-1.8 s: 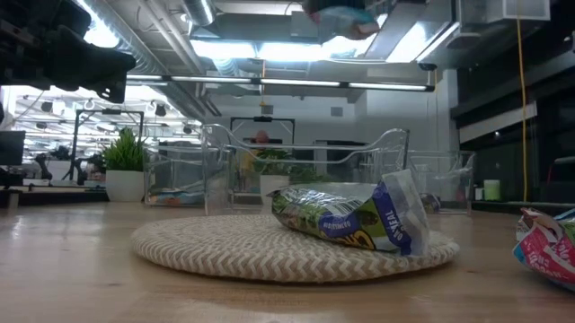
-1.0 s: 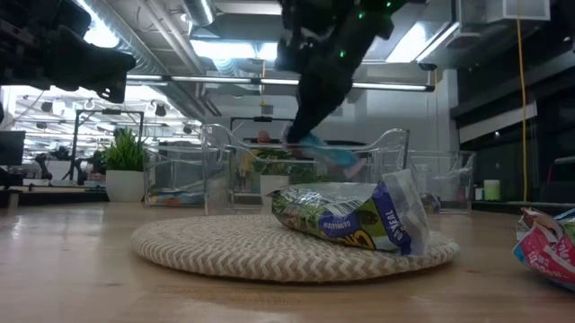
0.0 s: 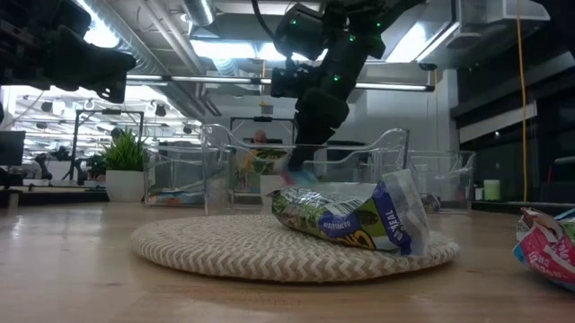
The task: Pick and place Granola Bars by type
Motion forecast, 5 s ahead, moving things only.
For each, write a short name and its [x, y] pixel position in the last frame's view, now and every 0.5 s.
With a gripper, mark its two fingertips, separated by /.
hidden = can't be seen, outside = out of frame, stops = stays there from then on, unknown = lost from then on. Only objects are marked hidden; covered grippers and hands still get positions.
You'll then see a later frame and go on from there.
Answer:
blue and pink granola bar: [309, 186] [311, 200] stops
green and purple oatmeal granola bar: [354, 214] [354, 214] [354, 214] [354, 214] [354, 214] [354, 214] [354, 214] [354, 214] [355, 214] [361, 220] [362, 223]
robot's right gripper: [290, 168]/[290, 168] [296, 170]/[295, 168] [304, 93]/[302, 95] outside outside outside/[348, 18] [361, 83]/[334, 96] [418, 203]/[355, 187] [421, 205]/[352, 197] [417, 236]/[383, 231] [393, 232]/[392, 232]

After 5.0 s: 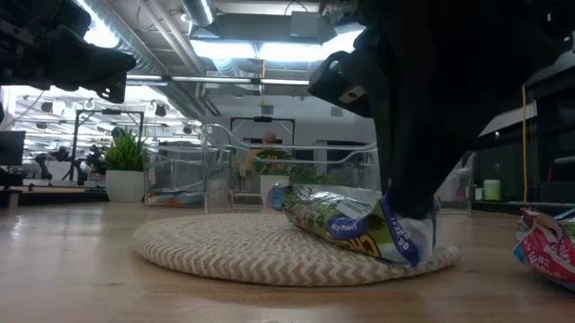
green and purple oatmeal granola bar: [362, 223] [342, 123] [346, 84] [356, 57] [374, 31] [387, 39] [392, 60] [398, 94] [404, 136] [408, 165] [411, 177]
robot's right gripper: [393, 232]/[392, 232] [362, 115]/[361, 115] [352, 33]/[351, 34] outside outside [392, 5]/[392, 5] [387, 36]/[387, 36] [393, 66]/[393, 66] [393, 115]/[394, 115] [391, 143]/[391, 143] [399, 161]/[399, 161]

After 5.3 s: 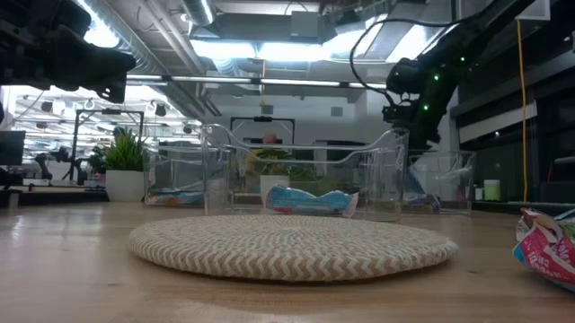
green and purple oatmeal granola bar: [412, 180] [418, 196] [419, 202] stops
robot's right gripper: [399, 168]/[399, 168] [411, 180]/[411, 180] [408, 179]/[412, 179] [393, 152]/[398, 152] [408, 124]/[410, 127] [421, 94]/[418, 102] [462, 59]/[449, 71] [564, 49]/[526, 69] outside outside outside

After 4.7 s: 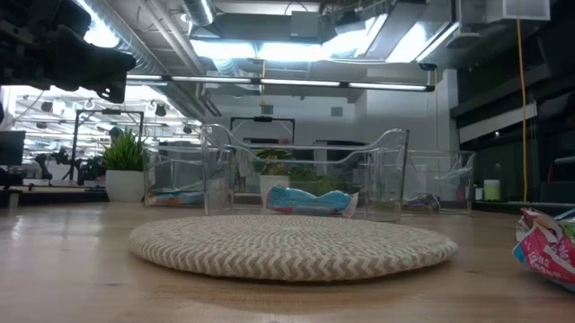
blue and pink granola bar: hidden hidden hidden hidden hidden hidden hidden hidden [375, 43] [336, 65] [308, 81]
robot's right gripper: outside outside outside outside outside outside [558, 155]/[542, 155] [432, 76]/[424, 80] [348, 12]/[344, 17] [301, 54]/[301, 57] [287, 60]/[287, 62]

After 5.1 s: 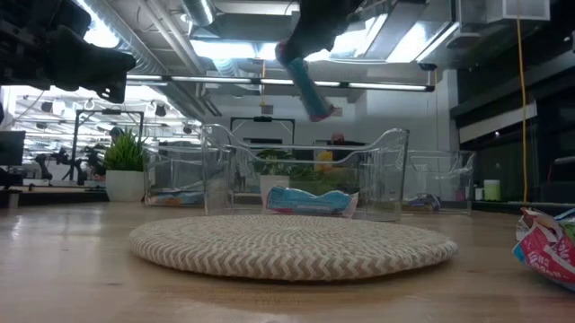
blue and pink granola bar: [305, 82] [308, 128] [311, 148] [303, 156] [290, 171] [285, 179] stops
robot's right gripper: [283, 64]/[284, 66] [283, 115]/[284, 116] [288, 134]/[289, 135] [287, 133]/[288, 134] [284, 131]/[287, 133] [279, 125]/[281, 127] [282, 107]/[282, 110] [355, 38]/[342, 50] outside outside outside/[570, 138]

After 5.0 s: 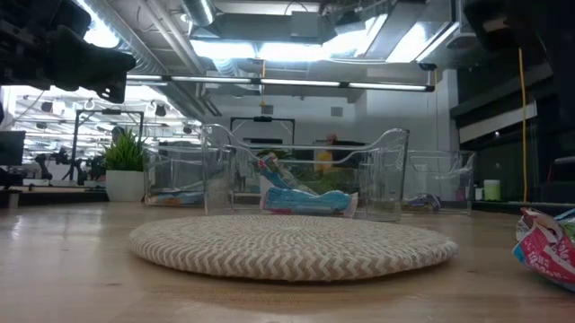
green and brown granola bar: hidden hidden hidden [562, 233] [564, 233] [554, 142] [516, 49] [335, 24] [317, 64] [342, 127] [349, 173]
robot's right gripper: outside/[570, 138] outside outside outside outside outside [562, 35]/[526, 44] [344, 15]/[336, 19] [317, 56]/[313, 58] [339, 119]/[337, 120] [345, 165]/[343, 165]

